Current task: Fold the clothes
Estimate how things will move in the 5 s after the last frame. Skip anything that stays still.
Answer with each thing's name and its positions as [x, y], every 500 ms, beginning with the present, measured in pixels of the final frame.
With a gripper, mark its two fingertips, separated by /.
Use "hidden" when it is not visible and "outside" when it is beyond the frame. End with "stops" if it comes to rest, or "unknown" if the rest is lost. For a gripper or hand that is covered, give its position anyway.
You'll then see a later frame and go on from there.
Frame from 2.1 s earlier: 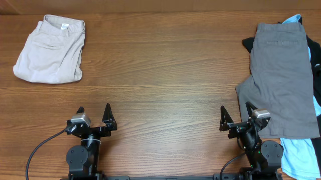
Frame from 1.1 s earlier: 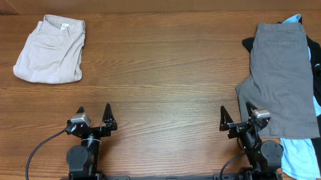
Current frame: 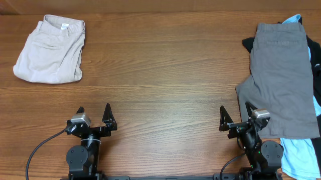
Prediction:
robot's left gripper: [83, 108]/[108, 104] [87, 105]/[112, 104] [82, 74]/[111, 75] [107, 47]/[129, 43] [119, 67]/[136, 64] [137, 75]/[155, 79] [141, 71]/[160, 81] [140, 70]/[159, 80] [140, 69]/[160, 80] [139, 69]/[160, 80] [135, 65]/[155, 75]
robot's right gripper: [221, 107]/[245, 102] [227, 104]/[252, 99] [240, 60]/[270, 58] [247, 12]/[274, 18] [315, 43]/outside [305, 60]/[320, 78] [303, 70]/[315, 82] [307, 74]/[311, 79] [315, 66]/outside [307, 72]/[315, 81] [310, 76]/[310, 76]

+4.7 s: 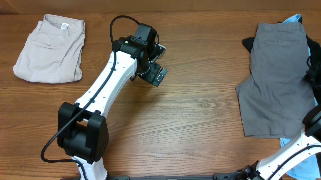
grey shorts: [279, 83] [277, 82] [243, 87] [215, 89] [192, 91] [192, 91] [191, 91] [183, 90] [166, 89] [178, 86] [183, 84]
robot's left gripper: [139, 69]/[160, 80] [131, 51]/[153, 61] [72, 43]/[100, 42] [62, 46]/[89, 42] [118, 39]/[140, 47] [171, 49]/[187, 65] [176, 49]/[191, 65] [152, 36]/[170, 46] [154, 49]/[168, 59] [117, 53]/[137, 59] [116, 63]/[133, 69]
robot's right gripper: [308, 76]/[312, 80] [305, 64]/[305, 64] [216, 57]/[216, 57] [151, 94]/[164, 89] [211, 64]/[225, 69] [209, 86]/[216, 92] [204, 87]/[204, 87] [193, 60]/[193, 60] [179, 58]/[179, 58] [208, 54]/[208, 54] [212, 56]/[212, 56]

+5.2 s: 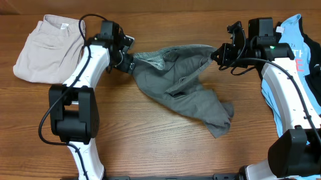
grey shorts: [183, 84] [183, 84] [181, 75] [175, 46] [188, 76] [180, 99] [175, 80] [174, 83] stops
robot's left gripper: [117, 61]/[134, 67] [134, 57]/[140, 59] [133, 44]/[133, 44] [106, 11]/[106, 11] [84, 45]/[84, 45] [93, 41]/[93, 41] [125, 23]/[125, 23] [114, 14]/[135, 18] [112, 30]/[136, 35] [116, 35]/[139, 42] [118, 29]/[141, 36]
robot's right gripper: [212, 56]/[212, 56] [212, 56]/[212, 56] [227, 46]/[227, 46] [266, 34]/[266, 34] [303, 67]/[303, 67] [284, 59]/[284, 59] [236, 27]/[236, 27] [220, 9]/[240, 13] [215, 40]/[235, 49] [204, 68]/[225, 76] [201, 71]/[220, 79]

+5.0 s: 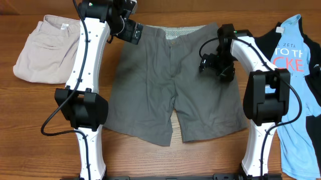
grey shorts: [174, 84] [174, 83] [175, 83] [171, 88] [166, 94] [163, 98] stops
robot's left gripper: [118, 29]/[141, 36] [125, 22]/[147, 30] [121, 37]/[136, 41] [130, 46]/[130, 46] [109, 74]/[109, 74] [95, 72]/[101, 72] [91, 49]/[108, 50] [110, 38]/[129, 43] [128, 41]/[144, 46] [144, 43]/[155, 49] [151, 49]/[157, 53]
robot's right gripper: [201, 71]/[220, 79] [205, 59]/[223, 67] [205, 60]/[225, 67] [205, 61]/[223, 67] [205, 64]/[223, 71] [207, 66]/[227, 74] [206, 82]/[230, 91] [199, 95]/[219, 105] [202, 83]/[220, 92] [200, 72]/[219, 78] [199, 77]/[220, 82]

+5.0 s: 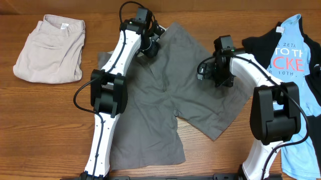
grey shorts: [164, 96] [164, 96] [164, 97] [145, 82] [136, 79] [136, 79] [141, 77] [143, 75] stops
robot's left gripper: [151, 49]/[157, 53] [144, 50]/[155, 57] [148, 58]/[148, 58] [116, 50]/[116, 50] [100, 59]/[115, 52] [91, 30]/[115, 25] [83, 30]/[109, 26] [82, 36]/[108, 33] [78, 50]/[104, 47] [66, 45]/[96, 42] [79, 78]/[104, 75]
robot's right gripper: [199, 77]/[220, 82] [199, 72]/[220, 77] [199, 72]/[220, 77] [199, 72]/[220, 78] [193, 75]/[213, 82] [188, 79]/[202, 83] [201, 72]/[201, 72] [222, 57]/[225, 58] [217, 51]/[233, 58] [214, 68]/[234, 74] [182, 112]/[203, 114]

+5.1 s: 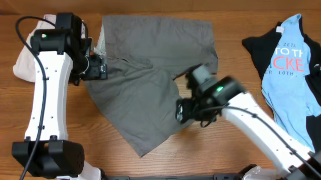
grey shorts: [143, 75] [143, 75] [145, 75] [154, 76] [168, 78] [168, 78] [168, 79] [167, 80] [167, 80] [166, 80] [163, 78]
robot's left gripper: [81, 79]/[106, 76] [84, 80]/[108, 77] [84, 80]/[108, 77] [85, 80]/[109, 77] [86, 79]/[110, 77] [91, 75]/[112, 79] [101, 90]/[116, 93] [105, 107]/[105, 107] [105, 105]/[105, 105] [105, 107]/[105, 107] [102, 105]/[102, 105]
robot's right gripper: [177, 118]/[197, 118] [176, 117]/[196, 115] [184, 116]/[192, 115] [205, 109]/[205, 109] [219, 91]/[237, 97] [204, 93]/[223, 98] [185, 105]/[204, 106] [196, 110]/[216, 115] [197, 140]/[216, 146] [196, 149]/[201, 151] [204, 135]/[204, 135]

